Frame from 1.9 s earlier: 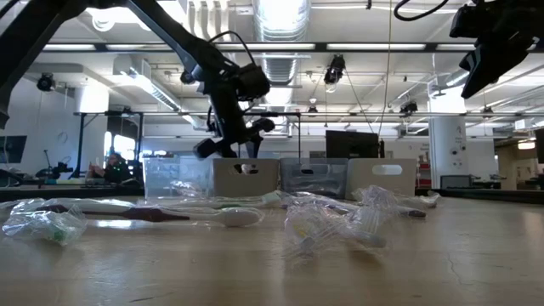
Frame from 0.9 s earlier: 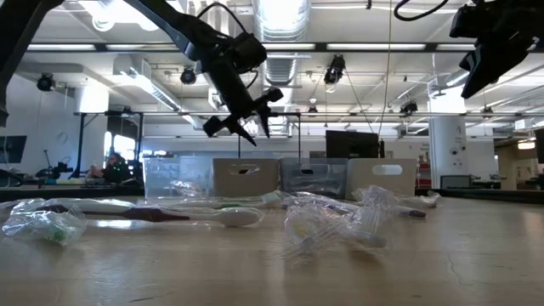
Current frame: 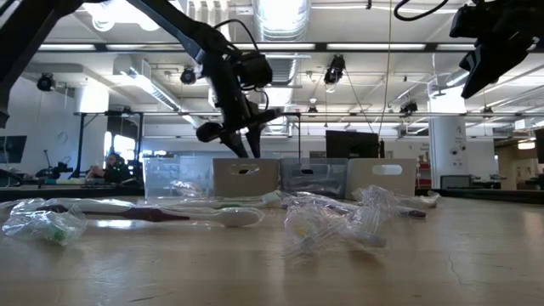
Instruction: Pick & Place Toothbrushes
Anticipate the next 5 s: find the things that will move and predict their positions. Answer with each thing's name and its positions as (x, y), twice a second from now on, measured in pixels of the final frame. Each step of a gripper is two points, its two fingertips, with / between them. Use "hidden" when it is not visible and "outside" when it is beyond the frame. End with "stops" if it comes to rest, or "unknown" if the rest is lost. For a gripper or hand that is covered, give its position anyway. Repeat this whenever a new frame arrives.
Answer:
wrapped purple toothbrush: (246, 173) (246, 173) hidden hidden (263, 159) (271, 146) (247, 146) hidden hidden (243, 173) (243, 173)
robot's left gripper: (246, 162)/(256, 159) (235, 165)/(250, 163) (234, 181)/(250, 180) (242, 180)/(243, 180) (263, 154)/(263, 154) (268, 137)/(268, 137) (251, 145)/(251, 145) (247, 168)/(247, 168) (245, 175)/(249, 173) (252, 156)/(264, 150) (258, 87)/(272, 81)

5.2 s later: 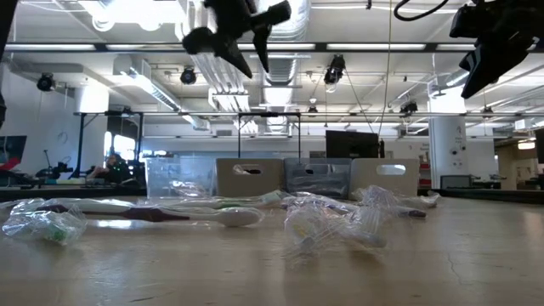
robot's left gripper: (249, 75)/(265, 70) (247, 39)/(263, 29) (222, 19)/(236, 8) (211, 13)/(219, 1) outside outside (250, 15)/(222, 13) (256, 78)/(226, 84) (287, 115)/(258, 127) (317, 158)/(286, 169) (301, 202)/(269, 212)

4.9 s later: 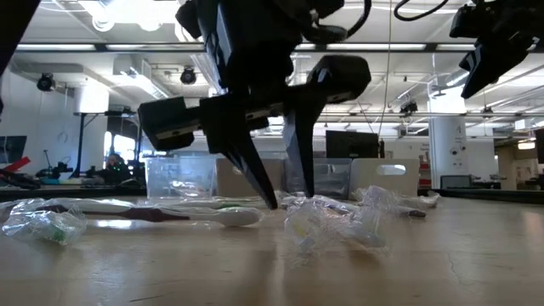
wrapped red and white toothbrush: (306, 226) (294, 225) (277, 226) (295, 212) (305, 143) (316, 46) hidden hidden hidden (202, 68) (194, 109)
wrapped maroon and white toothbrush: (150, 213) (145, 211) (142, 211) (140, 211) (133, 211) stops
robot's left gripper: (304, 189)/(272, 198) (297, 219)/(263, 227) (265, 229)/(249, 232) (259, 214)/(255, 215) (277, 152)/(273, 152) (323, 37)/(321, 38) outside outside outside (203, 49)/(204, 49) (193, 116)/(194, 116)

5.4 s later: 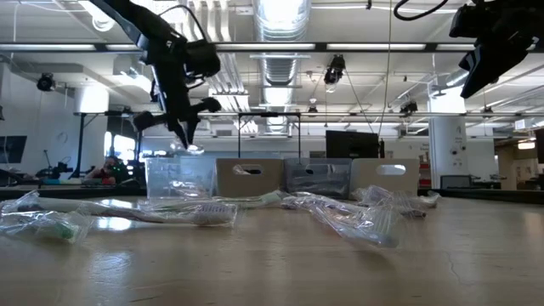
wrapped red and white toothbrush: (186, 150) (188, 171) (189, 178) (189, 182) stops
robot's left gripper: (186, 145)/(188, 144) (188, 169)/(189, 169) (185, 176)/(188, 175) (187, 174)/(199, 170) (238, 90)/(246, 82) (242, 5)/outside outside outside outside stops

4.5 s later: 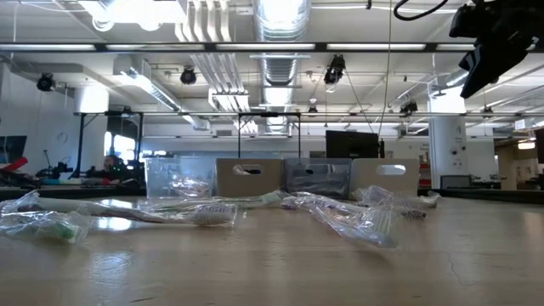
robot's right gripper: (464, 98)/(464, 98) (463, 98)/(463, 98) (393, 43)/(393, 43) outside outside outside outside outside (317, 28)/(317, 28) (294, 92)/(294, 92) (264, 47)/(264, 48)

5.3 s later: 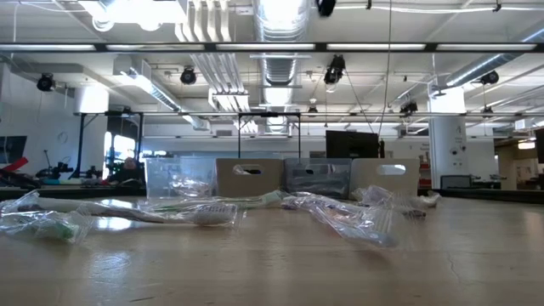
robot's left gripper: outside outside outside (241, 75)/(251, 58) (222, 131)/(235, 122) (209, 162)/(219, 158) (189, 206)/(198, 208) (185, 207)/(187, 208) (213, 103)/(214, 102) outside outside

